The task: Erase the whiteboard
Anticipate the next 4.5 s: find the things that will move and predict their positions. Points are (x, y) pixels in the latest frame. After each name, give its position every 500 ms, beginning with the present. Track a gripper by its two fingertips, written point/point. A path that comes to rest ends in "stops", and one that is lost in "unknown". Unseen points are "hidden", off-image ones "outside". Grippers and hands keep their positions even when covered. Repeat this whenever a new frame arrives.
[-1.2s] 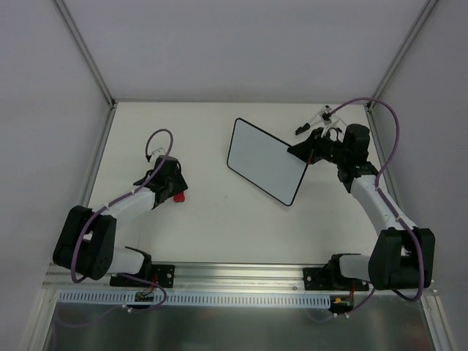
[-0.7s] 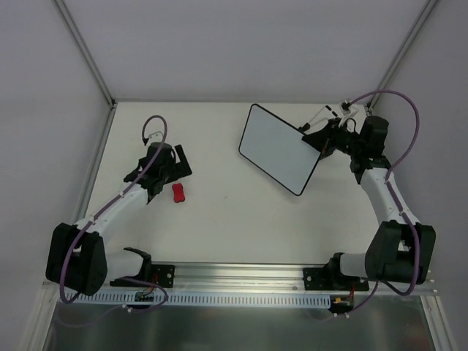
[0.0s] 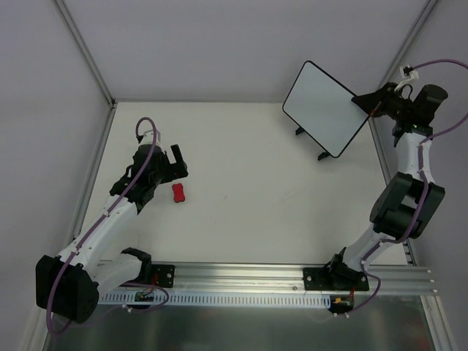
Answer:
black-framed whiteboard: (325, 109) (333, 107) (332, 120) (331, 121) (332, 123) stops
robot's left gripper: (160, 170)/(185, 165) (160, 172)/(185, 167) (160, 172)/(185, 167) (159, 173)/(184, 169) (157, 173)/(183, 169) (155, 171)/(181, 168) (137, 156)/(167, 155) (82, 141)/(122, 140) (61, 151)/(103, 148) (58, 151)/(100, 148)
robot's right gripper: (354, 98)/(354, 98) (366, 96)/(366, 96) (362, 112)/(362, 112) (361, 115)/(361, 115) (358, 121)/(366, 123) (371, 123)/(384, 129) (393, 116)/(420, 122) (376, 118)/(414, 118) (381, 150)/(429, 149) (384, 152)/(434, 151)

